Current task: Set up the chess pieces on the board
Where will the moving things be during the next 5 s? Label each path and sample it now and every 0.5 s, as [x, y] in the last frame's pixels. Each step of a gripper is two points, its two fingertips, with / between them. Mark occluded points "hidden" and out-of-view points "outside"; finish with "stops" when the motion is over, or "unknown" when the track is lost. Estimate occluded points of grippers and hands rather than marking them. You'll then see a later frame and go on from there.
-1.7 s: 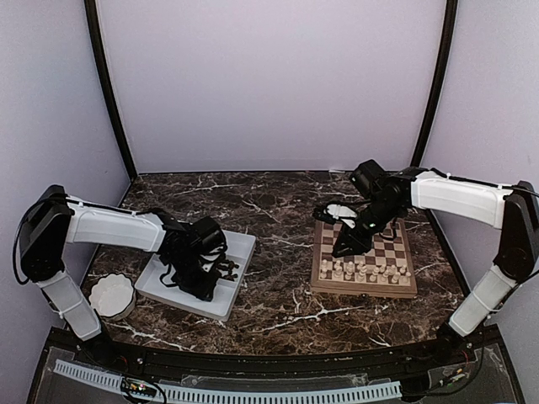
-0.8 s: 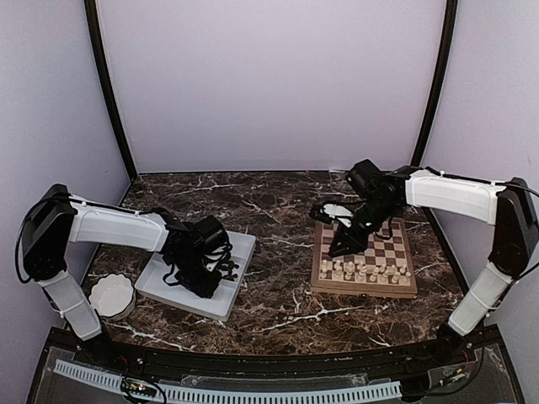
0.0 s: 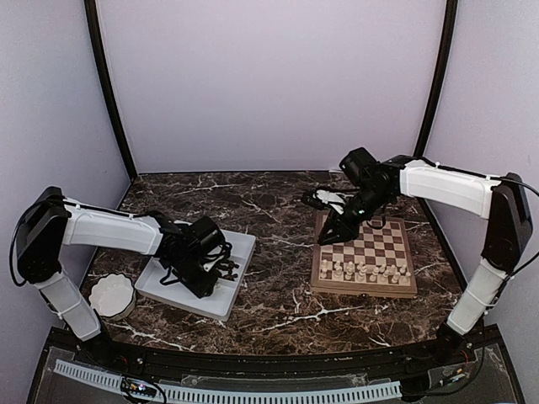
robot's left gripper: [201, 286]/[210, 293] [213, 287]/[220, 294] [223, 284]/[230, 291] [226, 288]/[232, 296] [222, 282]/[231, 295] [223, 285]/[231, 297] [228, 284]/[236, 296] [236, 283]/[242, 294] [238, 286]/[241, 291] [241, 283]/[247, 291] [242, 283]/[245, 287]

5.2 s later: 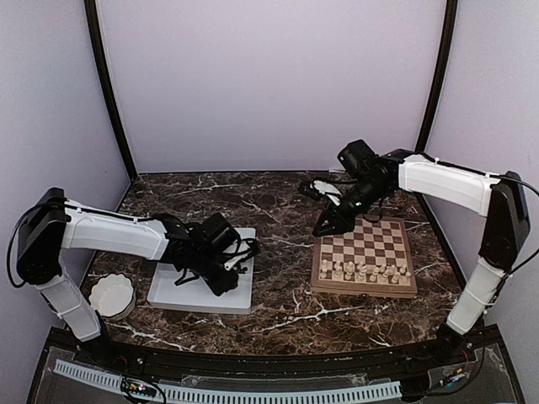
white chess pawn: hidden [243, 257] [250, 253] [254, 254] [256, 252] [312, 228] [363, 247] [370, 257] [371, 264] [374, 268] [375, 271]
robot's left gripper: [232, 282]/[235, 286] [237, 260]/[240, 264] [246, 256]/[249, 260] [251, 253]/[255, 257] [251, 251]/[257, 259] [219, 225]/[246, 248] [229, 223]/[253, 243] stops
robot's right gripper: [314, 235]/[316, 230] [274, 233]/[277, 232] [258, 245]/[260, 249] [256, 250]/[258, 253] [258, 252]/[259, 253] [307, 229]/[308, 227] [370, 247]/[371, 246] [372, 255]/[374, 253] [372, 262]/[373, 260] [372, 268]/[373, 266] [370, 269]/[372, 265]

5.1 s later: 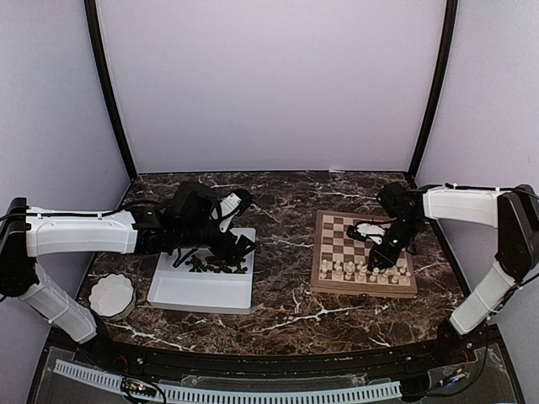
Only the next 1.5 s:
robot's left gripper: [232, 226]/[254, 246] [233, 226]/[255, 246] [228, 221]/[252, 241] [204, 187]/[236, 203]
robot's right gripper: [370, 269]/[372, 265] [370, 269]/[373, 264] [371, 237]/[376, 230] [401, 164]/[427, 155]

